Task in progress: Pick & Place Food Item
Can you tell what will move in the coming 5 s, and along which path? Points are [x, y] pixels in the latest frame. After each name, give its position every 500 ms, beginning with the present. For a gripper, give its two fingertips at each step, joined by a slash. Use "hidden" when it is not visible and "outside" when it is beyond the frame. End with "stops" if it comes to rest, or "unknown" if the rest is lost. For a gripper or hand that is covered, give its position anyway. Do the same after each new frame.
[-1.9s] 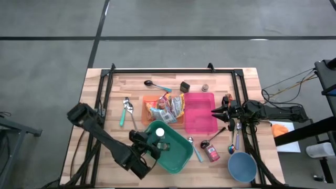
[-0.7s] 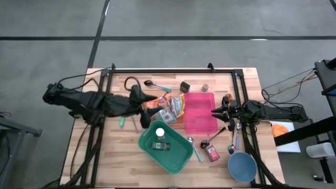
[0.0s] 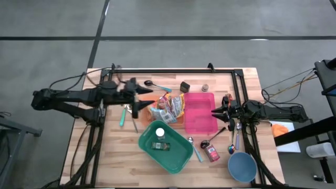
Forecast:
robot's left gripper: [153, 91]/[154, 102] [132, 90]/[133, 100] [130, 93]/[130, 102] [130, 93]/[130, 102] [137, 90]/[140, 99] [164, 76]/[165, 85] [178, 77]/[178, 86] [183, 80]/[183, 88] [182, 79]/[182, 87] [193, 78]/[193, 86] [190, 78]/[190, 86]

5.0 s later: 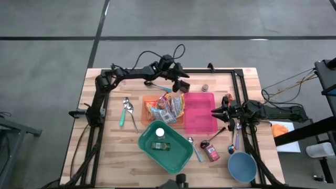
robot's left gripper: [190, 78]/[190, 86] [188, 79]/[188, 86] [181, 79]/[184, 85] [182, 76]/[186, 82] [175, 76]/[177, 83] [153, 75]/[155, 84] [137, 85]/[138, 94] [134, 92]/[134, 101] [134, 92]/[134, 101] [135, 96]/[135, 104] [135, 99]/[135, 107]

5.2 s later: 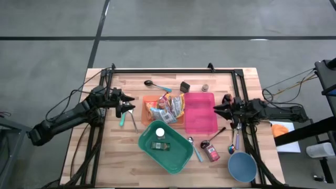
dark green spice tin: [185, 87] [185, 87] [185, 87] [185, 87] [185, 87] [185, 87] [185, 87] [185, 87] [185, 87] [184, 85] [185, 75]
robot's right gripper: [214, 111]/[213, 108] [213, 97]/[214, 95] [194, 87]/[196, 84] [183, 88]/[188, 82] [183, 88]/[188, 82] [182, 87]/[186, 81] [182, 89]/[186, 83] [183, 90]/[187, 86] [183, 89]/[185, 87] [183, 86]/[185, 84] [187, 76]/[189, 74]

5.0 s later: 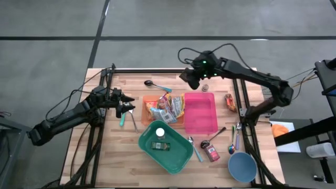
dark green spice tin: [185, 75] [186, 80] [184, 107] [175, 127] [173, 134] hidden hidden hidden hidden [173, 140] [173, 140]
robot's right gripper: [187, 76]/[189, 74] [191, 82]/[192, 79] [188, 108]/[188, 105] [177, 127]/[178, 124] [176, 137]/[178, 134] [173, 141]/[175, 138] [172, 142]/[174, 139] [170, 143]/[175, 137] [172, 125]/[178, 119] [190, 104]/[196, 99] [203, 85]/[209, 80]

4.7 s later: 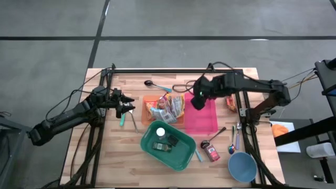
robot's right gripper: [198, 96]/[204, 91] [202, 83]/[208, 79] [202, 83]/[208, 80] [201, 87]/[207, 85] [201, 89]/[207, 87] [201, 88]/[207, 86] [202, 88]/[206, 87] [202, 88]/[206, 87] [202, 88]/[206, 87] [202, 85]/[207, 83] [204, 79]/[208, 77]

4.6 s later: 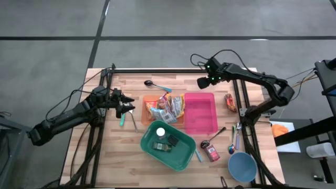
small glass shaker: [206, 82] [199, 90] [191, 99] [183, 112] [175, 133] hidden hidden hidden hidden hidden hidden
robot's right gripper: [203, 83]/[207, 82] [203, 79]/[207, 78] [195, 92]/[198, 88] [180, 119]/[183, 115] [177, 136]/[182, 131] [176, 144]/[181, 140] [178, 148]/[182, 144] [179, 147]/[183, 143] [177, 148]/[182, 144] [176, 149]/[183, 143] [175, 145]/[181, 139]

